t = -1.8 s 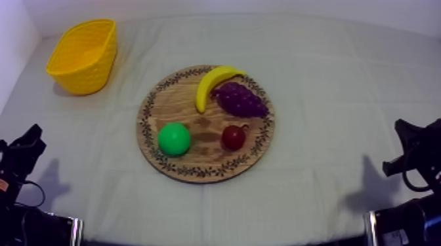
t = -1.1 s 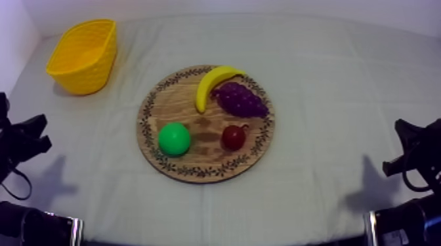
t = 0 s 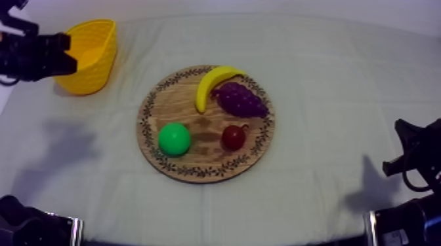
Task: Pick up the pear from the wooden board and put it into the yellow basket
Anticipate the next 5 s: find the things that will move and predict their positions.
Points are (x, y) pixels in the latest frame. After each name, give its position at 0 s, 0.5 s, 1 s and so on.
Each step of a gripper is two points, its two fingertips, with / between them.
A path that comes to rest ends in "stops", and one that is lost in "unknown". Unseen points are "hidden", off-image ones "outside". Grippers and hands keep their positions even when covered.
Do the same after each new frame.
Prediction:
green ball-shaped pear: (174, 139) (174, 139) (174, 139) (174, 139) (174, 139) (174, 139) (174, 139) (174, 139) (175, 140) (174, 139) (164, 115)
robot's left gripper: (72, 75)/(72, 75) (116, 73)/(116, 73) (146, 60)/(146, 60) (159, 59)/(163, 59) (142, 63)/(173, 61) (128, 71)/(183, 69) (132, 98)/(182, 102) (141, 123)/(187, 131) (152, 135)/(195, 145) (156, 139)/(187, 146) (151, 117)/(183, 122)

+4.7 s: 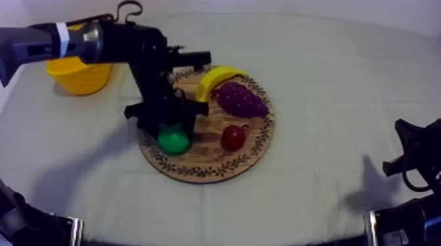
green ball-shaped pear: (174, 138) (158, 99) (143, 60) (122, 34) (93, 27) (64, 19) (66, 30) (75, 45) (83, 59) stops
robot's left gripper: (156, 135)/(186, 142) (149, 99)/(182, 103) (131, 56)/(166, 55) (102, 39)/(134, 35) (66, 35)/(93, 28) (46, 29)/(71, 20) (58, 36)/(81, 28) (66, 54)/(88, 47) (67, 61)/(97, 51) (63, 57)/(95, 47) (54, 48)/(88, 36)

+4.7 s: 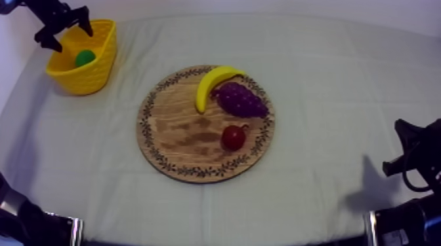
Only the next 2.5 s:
robot's left gripper: (59, 53)/(92, 42) (48, 45)/(81, 33) (35, 50)/(60, 39) (33, 64)/(49, 58) (37, 86)/(41, 85) (50, 130)/(50, 130)

